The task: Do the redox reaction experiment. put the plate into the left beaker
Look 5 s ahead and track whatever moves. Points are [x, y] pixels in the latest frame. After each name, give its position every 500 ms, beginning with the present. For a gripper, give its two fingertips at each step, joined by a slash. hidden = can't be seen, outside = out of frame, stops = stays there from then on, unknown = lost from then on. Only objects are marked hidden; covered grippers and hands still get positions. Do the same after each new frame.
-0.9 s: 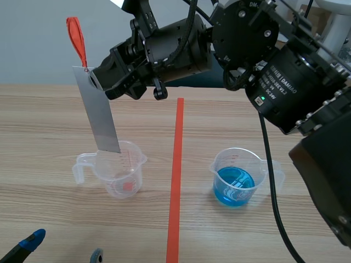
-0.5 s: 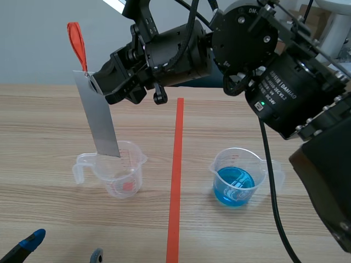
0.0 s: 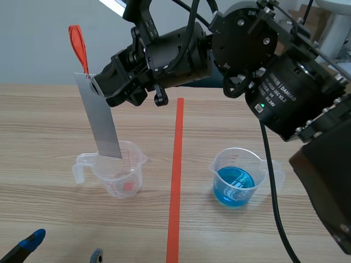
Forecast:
metal plate with red loop: [98, 114] [103, 112] [104, 114] [105, 114] [104, 115] [99, 119] [103, 135] [108, 150] [111, 157] [117, 153] [120, 149]
robot's right gripper: [97, 86]/[97, 86] [101, 85]/[102, 85] [104, 87]/[104, 87] [106, 92]/[106, 92] [105, 94]/[105, 94] [98, 99]/[98, 99] [108, 116]/[108, 116] [106, 136]/[106, 136] [109, 141]/[110, 141] [100, 161]/[127, 123] [97, 158]/[125, 120]

